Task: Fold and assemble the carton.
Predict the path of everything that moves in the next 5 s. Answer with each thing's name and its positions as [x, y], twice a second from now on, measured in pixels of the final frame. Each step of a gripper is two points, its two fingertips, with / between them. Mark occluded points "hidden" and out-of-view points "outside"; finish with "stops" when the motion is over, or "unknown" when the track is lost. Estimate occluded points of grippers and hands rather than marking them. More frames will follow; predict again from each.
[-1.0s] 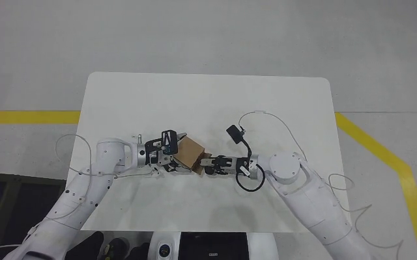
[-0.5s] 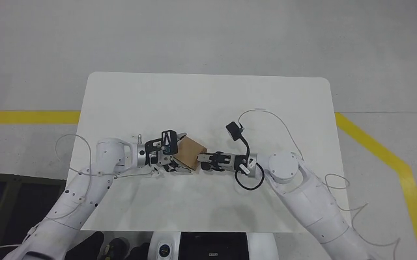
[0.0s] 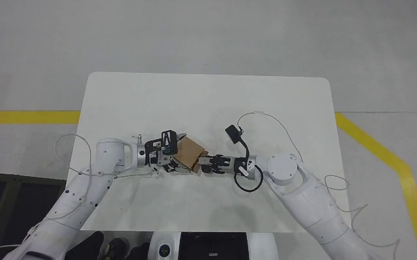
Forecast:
robot's left gripper: [184, 134]/[189, 172] [185, 134]/[189, 173] [184, 134]/[189, 173] [184, 134]/[189, 173] [185, 134]/[189, 174] [185, 135]/[189, 174] [185, 135]/[189, 174] [185, 135]/[189, 174] [185, 135]/[190, 174] [180, 129]/[185, 168] [160, 117]/[171, 154]
robot's right gripper: [198, 161]/[201, 164] [199, 162]/[202, 165] [200, 163]/[203, 165] [198, 162]/[201, 164] [196, 158]/[199, 160] [198, 158]/[202, 161] [204, 163]/[204, 163] [201, 163]/[201, 163] [197, 160]/[197, 160] [202, 160]/[202, 160] [220, 142]/[220, 142]

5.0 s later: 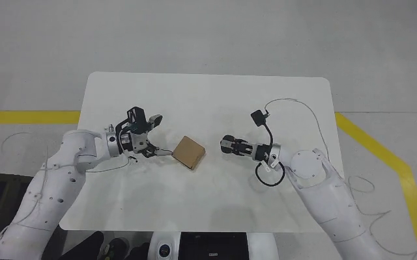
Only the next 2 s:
robot's left gripper: [160, 117]/[171, 154] [142, 90]/[164, 121] [128, 71]/[154, 99] [118, 67]/[146, 95] unknown
robot's right gripper: [220, 142]/[220, 142] [251, 110]/[258, 109] [269, 97]/[286, 91] [280, 85]/[300, 78] unknown

